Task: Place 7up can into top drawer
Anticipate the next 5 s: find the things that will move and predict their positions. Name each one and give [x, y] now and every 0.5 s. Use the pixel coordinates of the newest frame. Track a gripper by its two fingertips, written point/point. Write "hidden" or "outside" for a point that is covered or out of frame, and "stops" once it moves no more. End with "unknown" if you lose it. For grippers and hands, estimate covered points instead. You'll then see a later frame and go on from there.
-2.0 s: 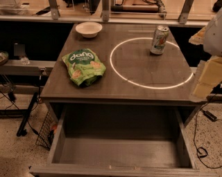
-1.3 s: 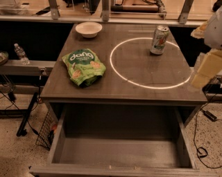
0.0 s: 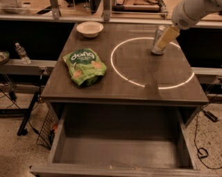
silver 7up can: [160, 40] [160, 40] [160, 40] [160, 40] [156, 41] [150, 44] [145, 48] [152, 55] [152, 58] [163, 73] [173, 90]
robot gripper: [156, 49]/[165, 23] [150, 48]/[159, 26] [149, 45]/[158, 28] [149, 45]/[157, 31] [148, 45]/[154, 35] [144, 48]/[149, 36] [140, 52]/[144, 37] [148, 60]/[150, 42] [148, 64]/[150, 44] [160, 82]/[159, 58] [170, 101]/[166, 75]

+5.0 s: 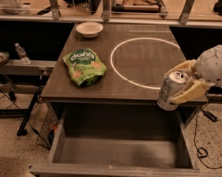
silver 7up can: [173, 90] [173, 103] [174, 108] [177, 124] [174, 134] [167, 138] [158, 141] [150, 140] [145, 140] [142, 139] [138, 138]
robot gripper: [170, 101]/[166, 75] [170, 113]/[166, 88] [172, 119]/[167, 93] [175, 136]/[168, 111] [172, 146]/[165, 122] [164, 150]/[159, 127] [156, 152]/[152, 130] [147, 151]/[145, 131] [145, 153]/[143, 126] [146, 157]/[143, 120] [147, 161]/[144, 113]

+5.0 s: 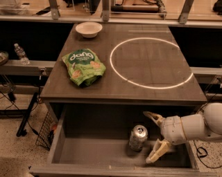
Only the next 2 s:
robot gripper: [147, 161]/[144, 113] [154, 150]/[152, 118] [161, 140]/[160, 123] [170, 125]/[169, 119] [183, 101]/[181, 95]

